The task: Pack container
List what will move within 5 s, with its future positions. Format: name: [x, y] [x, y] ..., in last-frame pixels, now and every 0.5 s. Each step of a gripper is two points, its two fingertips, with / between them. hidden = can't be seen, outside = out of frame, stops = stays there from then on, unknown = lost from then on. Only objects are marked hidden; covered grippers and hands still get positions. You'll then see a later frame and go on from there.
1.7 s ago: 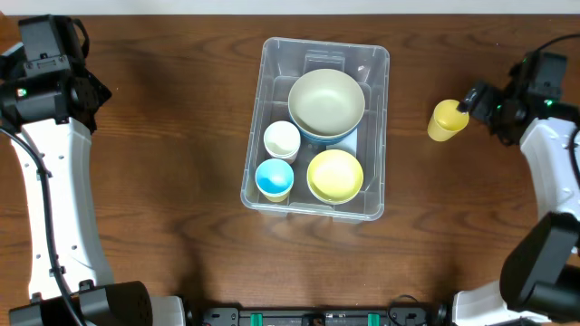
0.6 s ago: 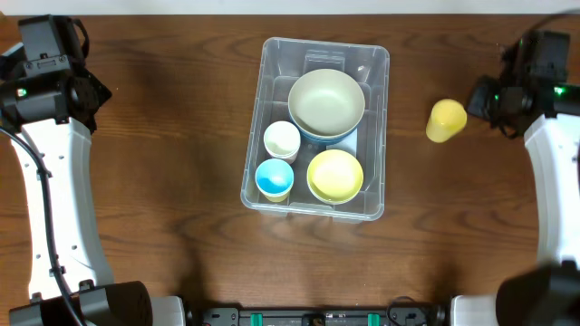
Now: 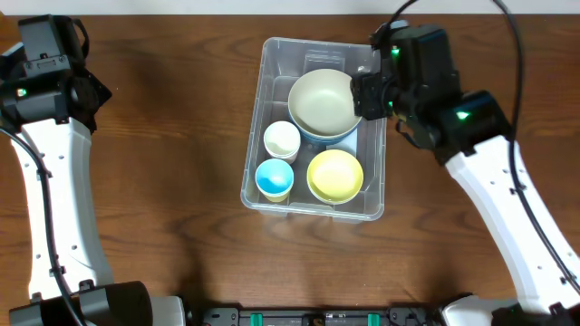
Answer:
yellow cup: hidden hidden [443, 121] [442, 121] [405, 93] [313, 116] [270, 155] [274, 172] [275, 177] stops
robot's right gripper: [355, 86]/[390, 80] [471, 80]/[515, 101] [450, 103]/[482, 119] [452, 129]/[452, 130] [452, 81]/[452, 81] [306, 108]/[306, 108] [278, 150]/[278, 149] [276, 163]/[296, 152] [293, 137]/[325, 124] [450, 159]/[507, 148] [517, 230]/outside

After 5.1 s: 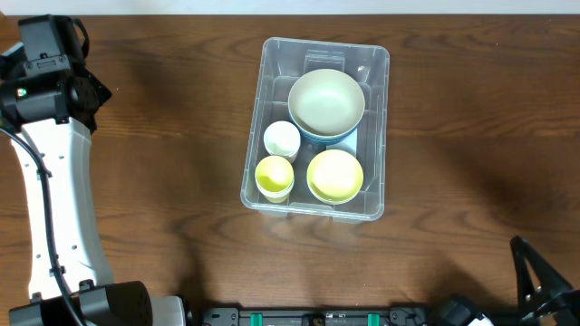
robot's left gripper: [31, 130]/[76, 95] [31, 130]/[76, 95] [31, 130]/[76, 95] [31, 130]/[76, 95] [31, 130]/[76, 95] [31, 130]/[76, 95] [31, 130]/[76, 95] [31, 130]/[76, 95] [31, 130]/[76, 95] [31, 130]/[76, 94] outside/[38, 145]
robot's right gripper: [512, 236]/outside [506, 261]/[577, 245] [523, 247]/outside [450, 175]/[513, 168] [428, 176]/[485, 167] [419, 177]/[471, 172] [411, 185]/[461, 179] stops

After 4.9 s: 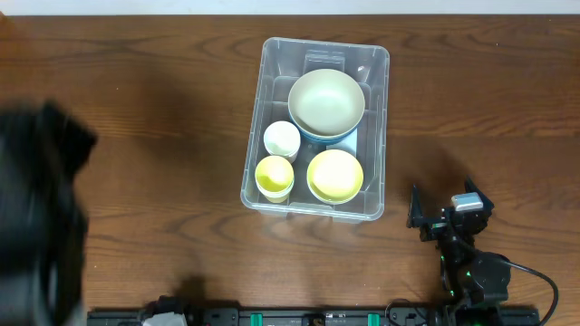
robot's left gripper: outside/[46, 121] outside/[57, 297] outside/[105, 292] [63, 266]/[107, 231] [108, 189]/[150, 170] [142, 186]/[186, 175] [144, 187]/[192, 180] stops

